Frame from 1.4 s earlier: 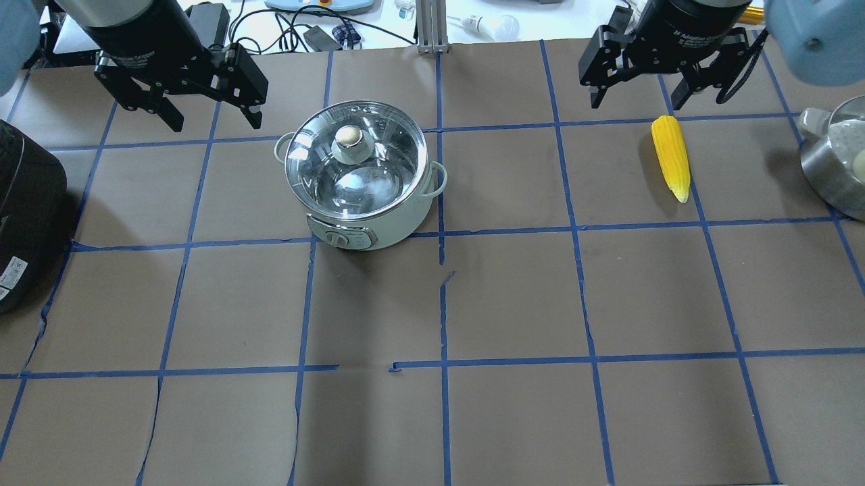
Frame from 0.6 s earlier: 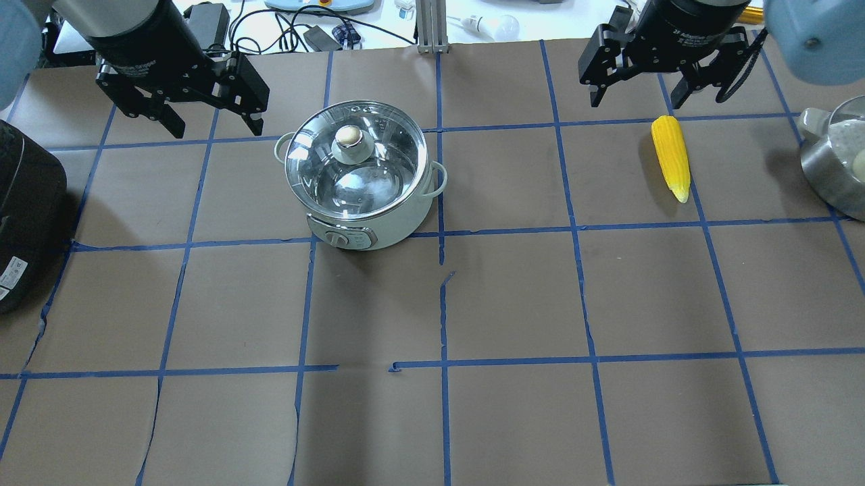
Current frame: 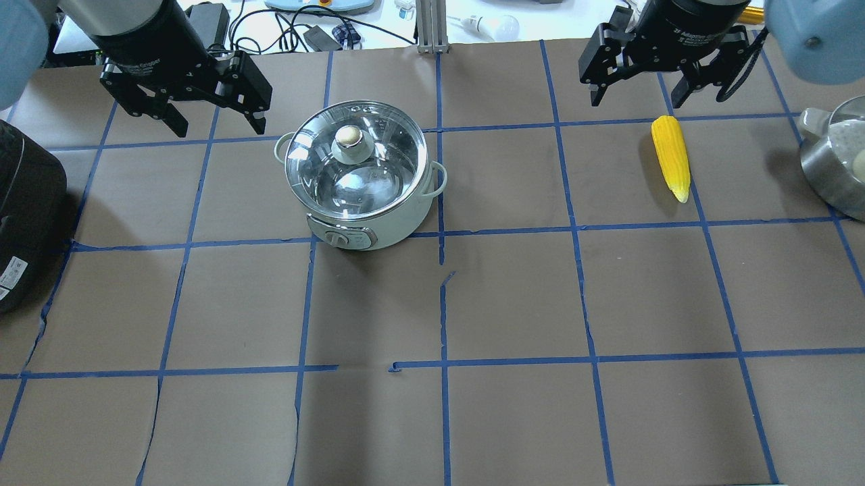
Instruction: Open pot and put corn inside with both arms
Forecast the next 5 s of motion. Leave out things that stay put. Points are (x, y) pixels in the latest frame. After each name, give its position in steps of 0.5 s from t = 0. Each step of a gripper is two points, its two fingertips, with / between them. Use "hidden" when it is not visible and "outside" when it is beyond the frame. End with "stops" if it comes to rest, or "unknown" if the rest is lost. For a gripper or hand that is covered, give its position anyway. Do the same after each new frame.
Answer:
glass pot lid: (354, 158) (354, 158) (354, 158) (354, 158) (354, 158) (354, 158) (354, 158) (354, 158) (354, 158) (356, 158) (336, 152)
robot's left gripper: (188, 131)/(259, 128) (212, 115)/(281, 105) (225, 112)/(292, 104) (277, 111)/(336, 103) (317, 125)/(371, 117) (329, 131)/(377, 124) (333, 140)/(375, 133) (334, 142)/(374, 135) (336, 142)/(372, 137) (340, 142)/(367, 138) (330, 139)/(358, 136)

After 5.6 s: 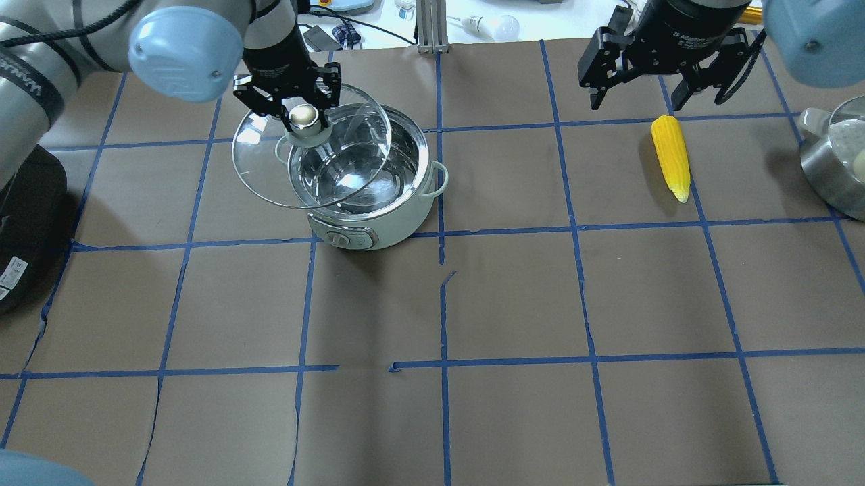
glass pot lid: (311, 146) (237, 164) (166, 182) (179, 181) (206, 170) (194, 180) (183, 201) (189, 213) (187, 223) (192, 239) (193, 243)
robot's left gripper: (292, 126)/(323, 122) (215, 131)/(246, 129) (148, 162)/(175, 162) (172, 164)/(196, 164) (195, 153)/(218, 153) (159, 171)/(183, 173) (166, 191)/(190, 191) (171, 199)/(194, 199) (169, 214)/(193, 211) (167, 225)/(193, 222) (145, 209)/(193, 204)

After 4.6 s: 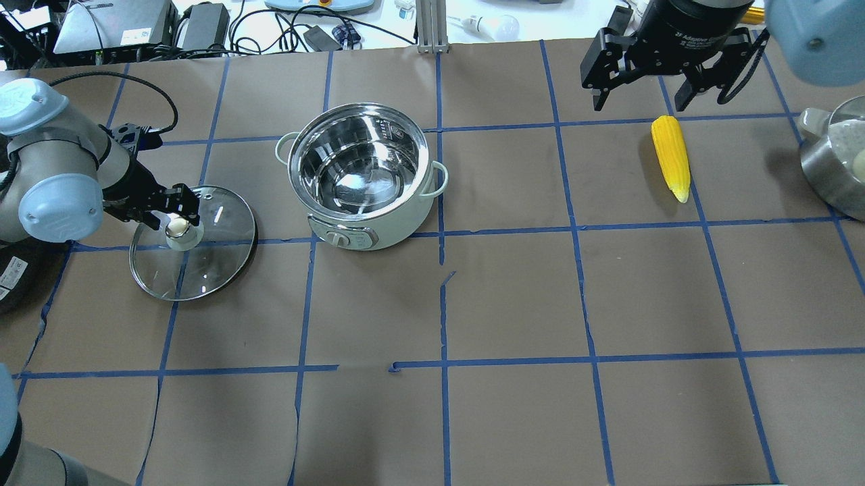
robot's left gripper: (164, 224)/(194, 221) (139, 202)/(190, 196) (164, 167)/(231, 155) (242, 153)/(315, 146) (214, 126)/(287, 115) (179, 122)/(251, 110) (161, 133)/(236, 124) (168, 141)/(242, 133) stops
robot's right gripper: (600, 104)/(674, 105) (600, 105)/(674, 105) (600, 105)/(674, 106) (599, 106)/(674, 106) (606, 100)/(681, 101) (661, 102)/(729, 105) (672, 143)/(726, 139) (662, 147)/(712, 144) (651, 149)/(697, 147) (651, 159)/(692, 156) (664, 161)/(691, 159)

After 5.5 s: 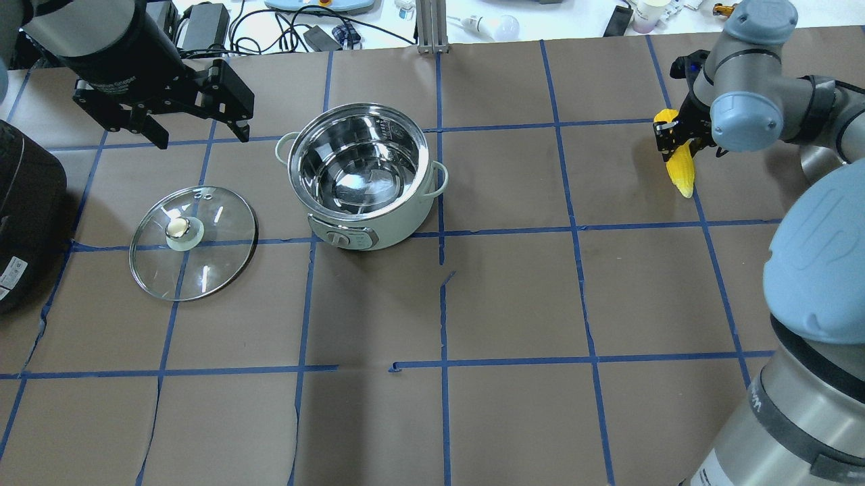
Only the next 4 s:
yellow corn cob: (674, 151) (576, 103) (499, 95) (449, 113) (406, 138) (364, 163) (354, 171) stops
robot's right gripper: (661, 146)/(682, 144) (571, 106)/(593, 101) (456, 101)/(475, 98) (360, 145)/(378, 146) (338, 165)/(355, 166) (337, 176)/(357, 177) (329, 156)/(381, 159) (392, 107)/(450, 109) (512, 69)/(579, 70)

